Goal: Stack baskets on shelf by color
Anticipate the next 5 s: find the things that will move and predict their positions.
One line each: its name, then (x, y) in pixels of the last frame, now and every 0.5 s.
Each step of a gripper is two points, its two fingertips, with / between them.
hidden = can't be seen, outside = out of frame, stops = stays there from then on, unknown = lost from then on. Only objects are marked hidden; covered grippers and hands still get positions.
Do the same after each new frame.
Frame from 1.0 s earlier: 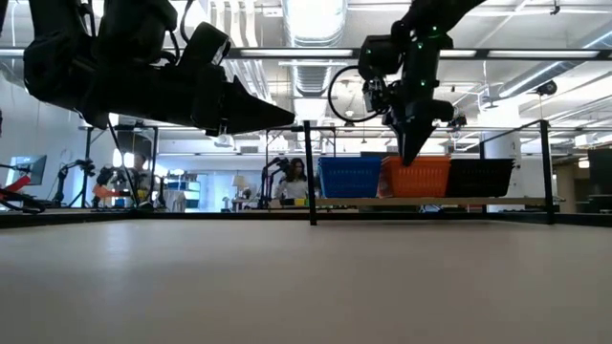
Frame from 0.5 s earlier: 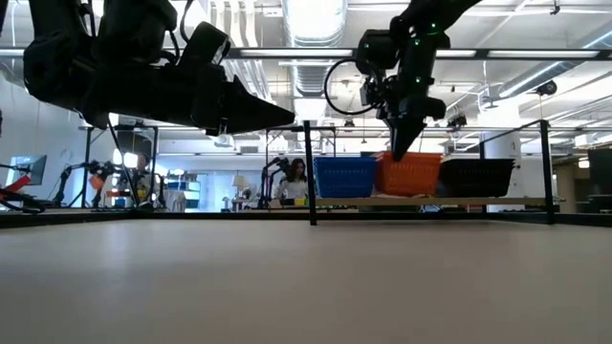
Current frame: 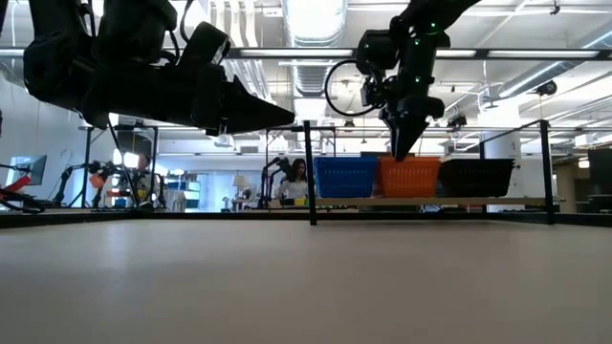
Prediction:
robot's left gripper: (288, 117)/(292, 116) (288, 118)/(292, 116) (287, 118)/(291, 117) (287, 118)/(291, 116) (287, 118)/(291, 116) (286, 116)/(290, 110) (266, 106)/(267, 104) (248, 108)/(248, 108) (232, 115)/(232, 115) (184, 107)/(184, 107) (160, 93)/(160, 93)
robot's right gripper: (398, 161)/(395, 160) (436, 135)/(436, 134) (452, 168)/(452, 168) (431, 161)/(431, 161) (446, 172)/(446, 172) (439, 160)/(439, 160) (455, 111)/(455, 111) (508, 90)/(508, 90) (492, 95)/(492, 95) (483, 104)/(483, 105) (482, 105)/(482, 105)

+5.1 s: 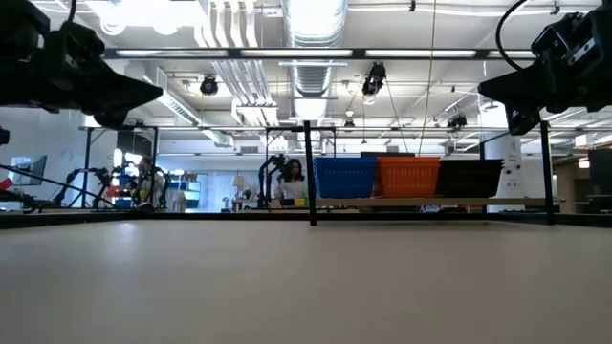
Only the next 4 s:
robot's left gripper: (159, 95)/(159, 95) (148, 83)/(148, 83) (150, 90)/(150, 90) (151, 93)/(151, 93) stops

